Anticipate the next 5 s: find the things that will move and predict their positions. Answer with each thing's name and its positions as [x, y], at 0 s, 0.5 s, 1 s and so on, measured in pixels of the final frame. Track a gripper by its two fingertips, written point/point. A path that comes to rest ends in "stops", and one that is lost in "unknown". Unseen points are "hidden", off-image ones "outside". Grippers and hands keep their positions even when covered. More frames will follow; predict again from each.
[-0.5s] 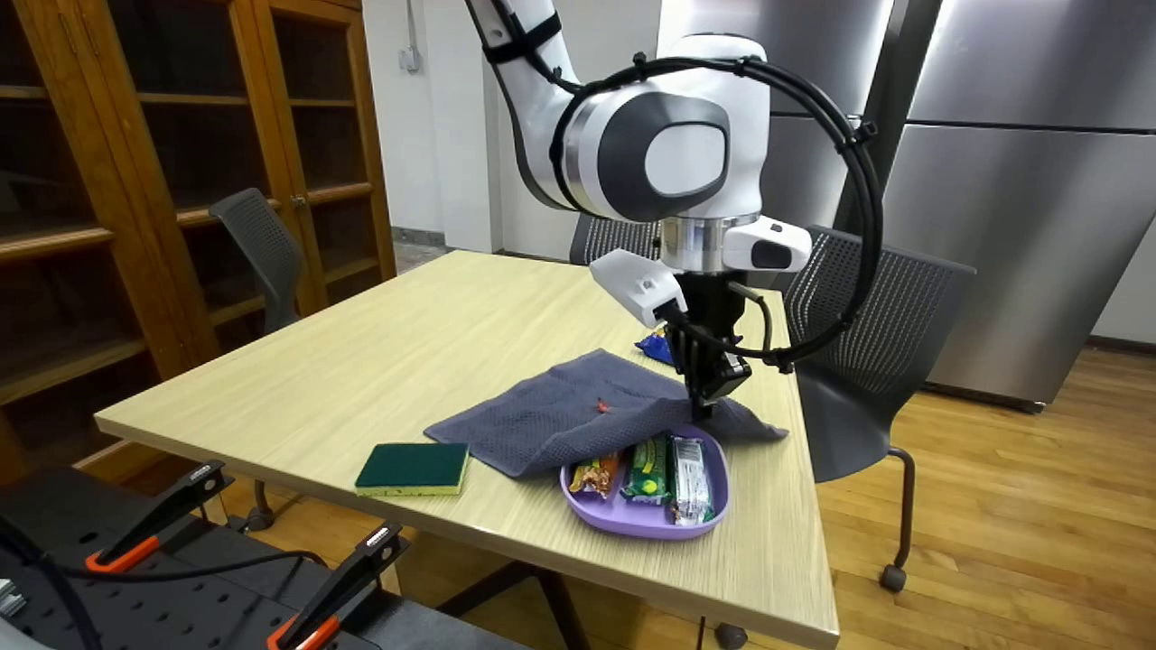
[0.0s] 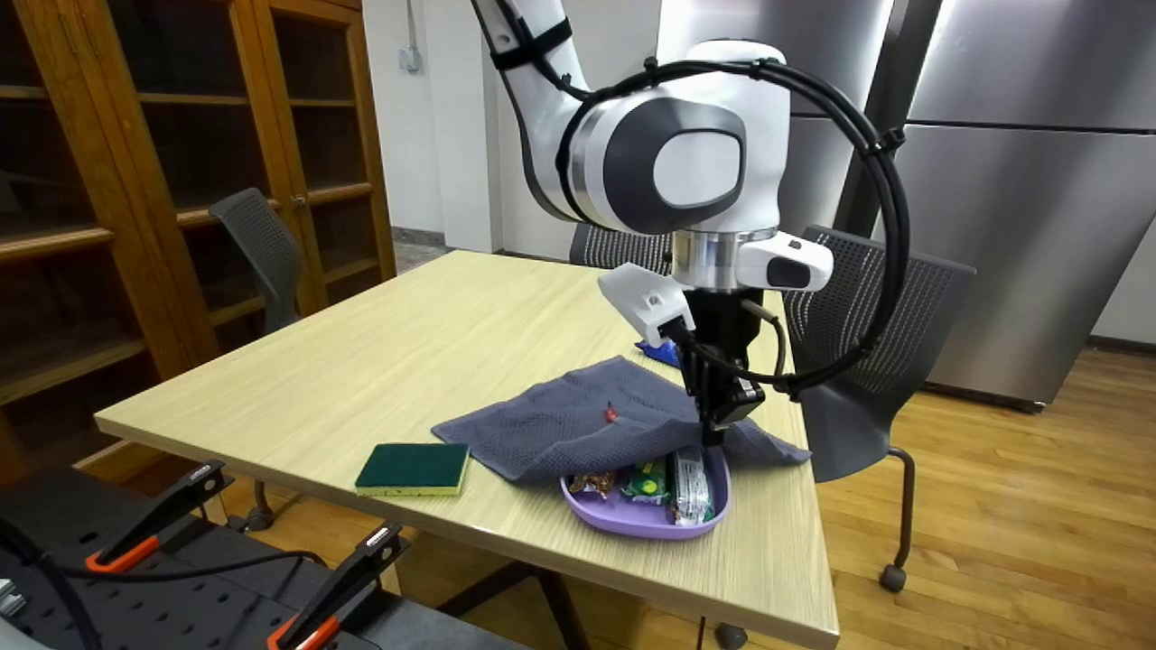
blue-gray towel: [610, 422] [620, 433] [629, 443] [636, 450] stops
gripper: [713, 446]/[711, 444] [718, 467]/[716, 465] [715, 485]/[707, 475] [726, 496]/[694, 456] [676, 467]/[643, 421] [654, 449]/[626, 404] [649, 442]/[622, 397] [642, 444]/[616, 400] [644, 444]/[619, 404] [635, 436]/[626, 422] [631, 431]/[630, 431]

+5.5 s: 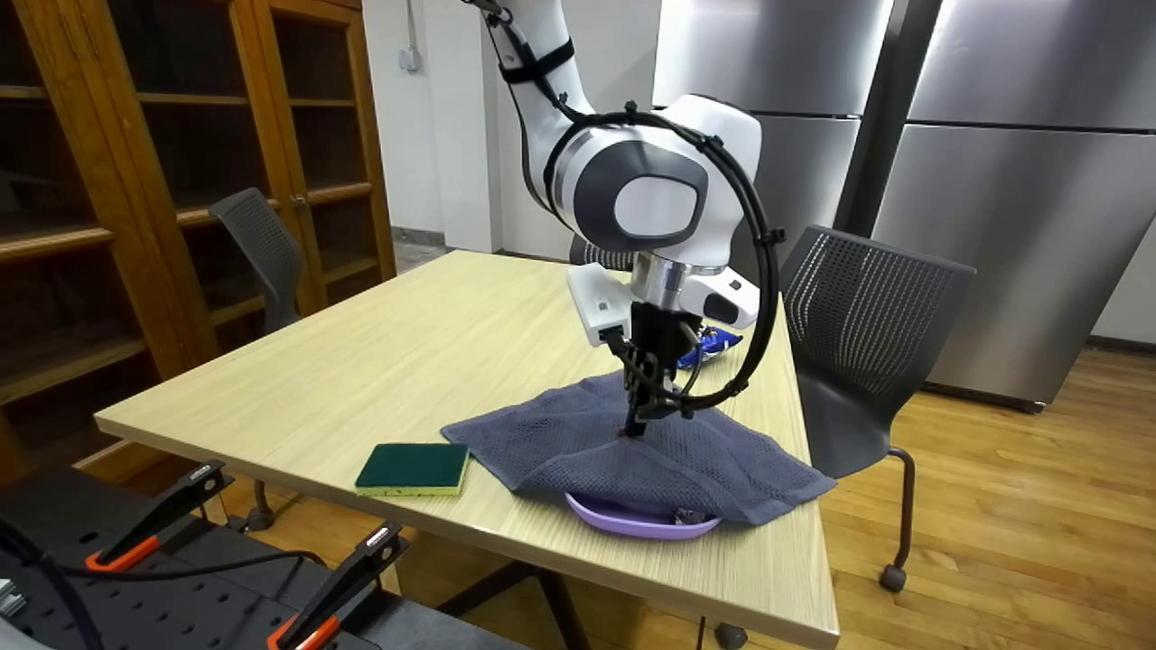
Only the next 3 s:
blue-gray towel: [636, 450] [636, 453] [635, 459] [634, 467] [634, 474] stops
gripper: [634, 435]/[634, 435] [635, 456]/[635, 455] [641, 474]/[641, 474] [638, 500]/[638, 499] [633, 532]/[626, 504] [640, 544]/[623, 477] [648, 523]/[629, 455]

